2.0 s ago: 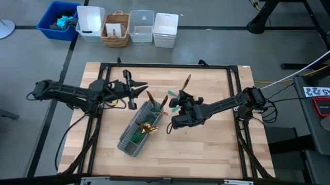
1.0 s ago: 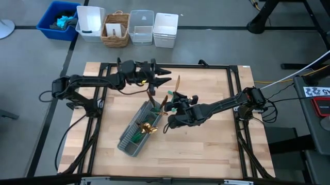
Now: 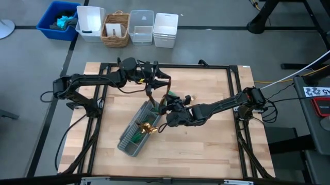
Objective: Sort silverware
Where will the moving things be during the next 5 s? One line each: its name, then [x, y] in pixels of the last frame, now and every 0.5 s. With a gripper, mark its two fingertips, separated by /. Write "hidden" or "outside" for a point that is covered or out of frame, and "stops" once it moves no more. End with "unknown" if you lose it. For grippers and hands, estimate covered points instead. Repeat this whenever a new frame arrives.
gold knife with green handle: [168, 90] [166, 89] [164, 88] [160, 89] [146, 95] [154, 106] [160, 105] stops
robot's left gripper: [171, 78]/[170, 84] [171, 83]/[171, 84] [171, 83]/[171, 83] [163, 76]/[163, 76] [149, 88]/[149, 88] [162, 103]/[162, 103] [169, 107]/[169, 107] [164, 111]/[163, 112] [163, 110]/[161, 114] [156, 105]/[154, 110] [153, 105]/[151, 110]
robot's right gripper: [167, 95]/[166, 95] [165, 95]/[165, 95] [166, 95]/[164, 95] [168, 91]/[166, 90] [179, 84]/[179, 83] [189, 93]/[189, 90] [190, 99]/[189, 97] [183, 101]/[183, 99] stops

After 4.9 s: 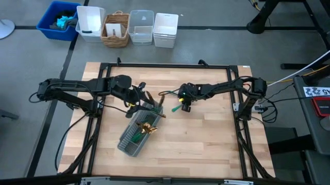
gold fork with green handle: [179, 97] [180, 96] [182, 88] [183, 80] [177, 73] [174, 74] [171, 75] [171, 76] [171, 77] [171, 78] [170, 81]
robot's left gripper: [153, 105]/[151, 110] [153, 105]/[151, 110] [149, 102]/[147, 107] [146, 91]/[145, 97] [147, 75]/[148, 81] [164, 80]/[164, 85] [168, 73]/[169, 78] [168, 73]/[169, 76] [168, 74]/[169, 75] [169, 76]/[169, 77] [169, 80]/[170, 82]
robot's right gripper: [183, 100]/[184, 96] [183, 99]/[183, 99] [187, 94]/[187, 94] [187, 79]/[187, 79] [183, 70]/[183, 70] [175, 71]/[175, 71] [174, 72]/[174, 71] [174, 72]/[174, 72] [174, 74]/[174, 74] [174, 75]/[174, 74] [175, 77]/[175, 77]

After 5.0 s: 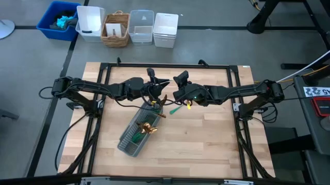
gold fork with green handle: [170, 81] [170, 81] [170, 81] [170, 81] [170, 80] [170, 78] [154, 79] [148, 85] [144, 91] stops
robot's left gripper: [169, 80]/[170, 82] [169, 80]/[169, 81] [169, 79]/[169, 81] [169, 78]/[169, 81] [169, 80]/[169, 80] [168, 79]/[168, 79] [152, 78]/[152, 78] [147, 86]/[147, 86] [144, 93]/[144, 93] stops
robot's right gripper: [175, 77]/[175, 77] [174, 78]/[174, 77] [174, 78]/[174, 77] [173, 79]/[173, 79] [173, 79]/[173, 79] [173, 78]/[173, 75] [183, 73]/[184, 69] [187, 87]/[187, 83] [171, 85]/[171, 81] [164, 90]/[164, 85] [155, 90]/[155, 85]

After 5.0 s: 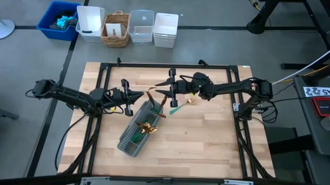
gold fork with green handle: [143, 92] [144, 94] [145, 95] [147, 97] [151, 110] [147, 116] [143, 123] [140, 127] stops
robot's left gripper: [144, 94]/[144, 94] [145, 94]/[145, 95] [143, 97]/[143, 102] [135, 101]/[135, 106] stops
robot's right gripper: [155, 90]/[155, 85] [154, 88]/[154, 88] [154, 89]/[154, 88] [154, 88]/[154, 88] [155, 103]/[155, 103] [153, 108]/[152, 108] [153, 110]/[151, 107] [172, 97]/[172, 92] [194, 89]/[195, 86] [195, 92]/[197, 90] [193, 97]/[195, 96]

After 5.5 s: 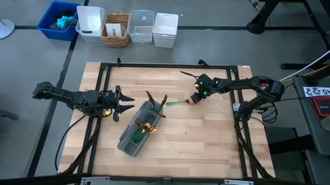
gold fork with green handle: [179, 102] [179, 102] [179, 101] [179, 101] [174, 96] [168, 91] [163, 94] [158, 102] [153, 110] [152, 110] [150, 110]
robot's left gripper: [135, 100]/[135, 106] [135, 100]/[135, 106] [135, 100]/[135, 106] [135, 100]/[135, 106] [135, 100]/[135, 105] [135, 99]/[135, 105] [134, 97]/[135, 102] [134, 97]/[135, 102] [134, 97]/[135, 102] [134, 97]/[135, 102] [131, 94]/[132, 100]
robot's right gripper: [192, 100]/[195, 98] [191, 105]/[193, 104] [192, 105]/[194, 104] [192, 103]/[192, 103] [192, 90]/[192, 90] [188, 70]/[188, 69] [175, 85]/[175, 85] [165, 94]/[165, 94] [160, 102]/[159, 102] [159, 102]/[158, 101] [166, 90]/[165, 87]

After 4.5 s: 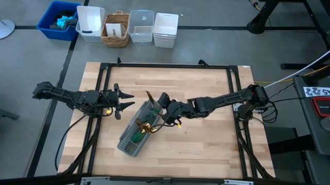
robot's left gripper: [134, 97]/[135, 102] [131, 94]/[132, 100] [125, 91]/[126, 97] [127, 90]/[128, 95] [129, 92]/[130, 97] stops
robot's right gripper: [159, 102]/[158, 101] [166, 90]/[165, 87] [191, 78]/[191, 73] [200, 82]/[201, 78] [209, 91]/[210, 88] [212, 94]/[213, 90] [208, 94]/[209, 91] [207, 97]/[208, 94] stops

